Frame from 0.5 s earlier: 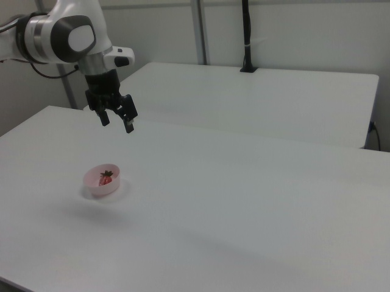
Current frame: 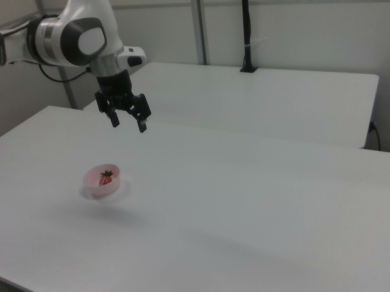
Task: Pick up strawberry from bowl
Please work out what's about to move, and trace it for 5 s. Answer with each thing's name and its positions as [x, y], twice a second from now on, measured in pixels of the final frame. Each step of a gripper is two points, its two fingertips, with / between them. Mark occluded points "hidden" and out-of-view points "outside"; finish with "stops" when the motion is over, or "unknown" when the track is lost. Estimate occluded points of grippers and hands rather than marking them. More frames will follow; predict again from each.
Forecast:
red strawberry: [105, 179] [105, 179] [105, 179] [105, 178] [104, 178] [103, 178] [102, 178] [102, 159] [110, 149] [137, 167] [163, 185]
gripper: [144, 131]/[119, 127] [132, 145]/[109, 141] [116, 161]/[94, 158] [114, 175]/[94, 172] [115, 177]/[96, 174] [114, 183]/[101, 181] [112, 183]/[103, 182] [113, 172]/[103, 171] [117, 139]/[106, 138] [140, 148]/[129, 146] [177, 186]/[165, 184]

